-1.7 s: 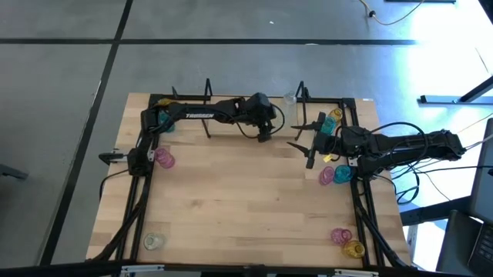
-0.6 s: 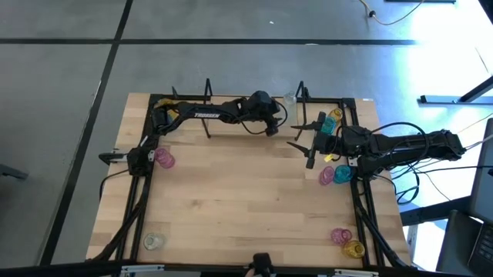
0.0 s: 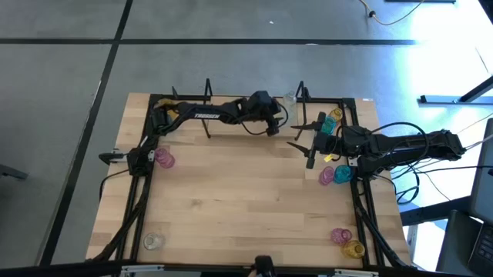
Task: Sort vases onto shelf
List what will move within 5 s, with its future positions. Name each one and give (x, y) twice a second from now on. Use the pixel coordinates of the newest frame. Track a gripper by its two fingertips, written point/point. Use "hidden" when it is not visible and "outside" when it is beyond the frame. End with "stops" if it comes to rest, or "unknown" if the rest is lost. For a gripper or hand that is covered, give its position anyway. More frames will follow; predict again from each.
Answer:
robot's left gripper: (281, 109)/(283, 118) (274, 111)/(277, 121) (278, 109)/(281, 118) (277, 106)/(281, 115) (273, 111)/(276, 122) (238, 147)/(239, 158) (221, 182)/(222, 193) (183, 215)/(186, 225) (166, 227)/(171, 236) (182, 213)/(184, 225) (215, 200)/(215, 213)
robot's right gripper: (287, 142)/(291, 128) (287, 142)/(291, 128) (287, 142)/(291, 128) (287, 142)/(291, 128) (287, 142)/(291, 128) (286, 153)/(287, 140) (277, 184)/(276, 169) stops

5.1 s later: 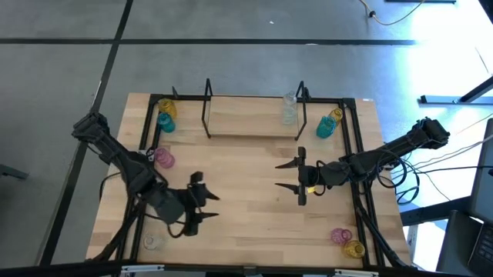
robot's left gripper: (220, 200)/(219, 214) (207, 205)/(209, 216) (153, 233)/(158, 242) (147, 238)/(153, 245) (150, 238)/(156, 246) (153, 240)/(158, 248) (146, 243)/(152, 251) (148, 242)/(154, 250) (151, 241)/(156, 249) (150, 241)/(155, 249) (159, 231)/(163, 239)

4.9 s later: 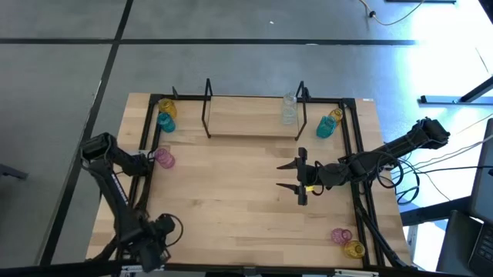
clear glass vase: hidden hidden hidden (227, 186) hidden hidden hidden (237, 189) stops
robot's left gripper: (156, 236)/(160, 243) (185, 210)/(188, 219) (207, 188)/(210, 196) (225, 180)/(227, 188) (235, 181)/(236, 189) (236, 179)/(238, 191) (224, 175)/(225, 188) (216, 185)/(216, 197) (214, 181)/(215, 193) stops
robot's right gripper: (276, 183)/(277, 169) (276, 183)/(277, 169) (276, 183)/(277, 169) (273, 185)/(274, 171) (274, 186)/(274, 172) (274, 186)/(274, 172) (270, 186)/(271, 172) (255, 191)/(256, 177) (238, 193)/(240, 176) (235, 193)/(237, 179) (235, 192)/(236, 182)

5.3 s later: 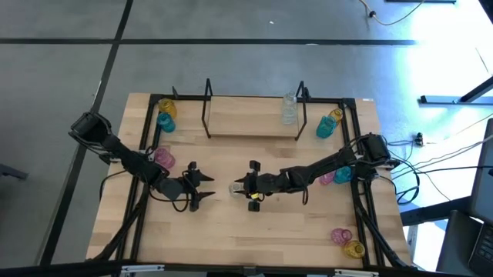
clear glass vase: (236, 189) (251, 172) (265, 155) (276, 141) (287, 129) (287, 130) (288, 129) (288, 128) (289, 126) stops
robot's right gripper: (235, 189)/(235, 184) (238, 182)/(239, 176) (259, 157)/(261, 151) (276, 133)/(280, 129) (285, 126)/(290, 123) (284, 126)/(289, 123) (284, 125)/(289, 123) (285, 124)/(290, 121) stops

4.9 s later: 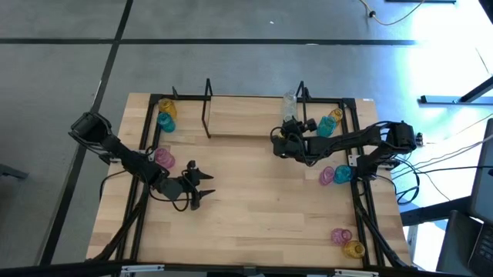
robot's left gripper: (214, 179)/(216, 190) (214, 179)/(216, 190) (214, 179)/(216, 190) (214, 179)/(216, 190) (223, 183)/(224, 196) (194, 160)/(200, 172) (171, 149)/(178, 159) (161, 150)/(170, 159) (156, 153)/(164, 161) (159, 152)/(166, 159) (161, 149)/(167, 157)
robot's right gripper: (286, 121)/(291, 119) (284, 122)/(294, 118) (284, 119)/(294, 115) (275, 122)/(284, 115) (261, 170)/(265, 159) (268, 206)/(269, 194) stops

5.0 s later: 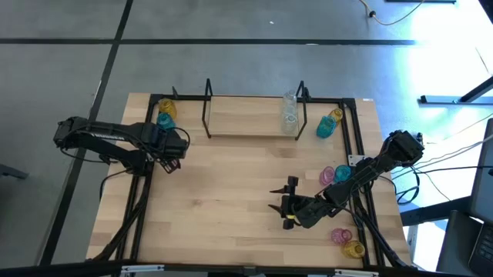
pink glass vase: (164, 158) (166, 158) (168, 159) (170, 159) (176, 163) (186, 168) (210, 178) (238, 178) stops
robot's left gripper: (161, 149)/(167, 157) (163, 151)/(168, 159) (165, 152)/(168, 158) (167, 153)/(168, 154) (171, 156)/(172, 157) (182, 165)/(183, 166) (208, 171)/(208, 172) (237, 174)/(237, 175) (242, 172)/(242, 178) (239, 168)/(239, 177) (222, 184)/(222, 193)

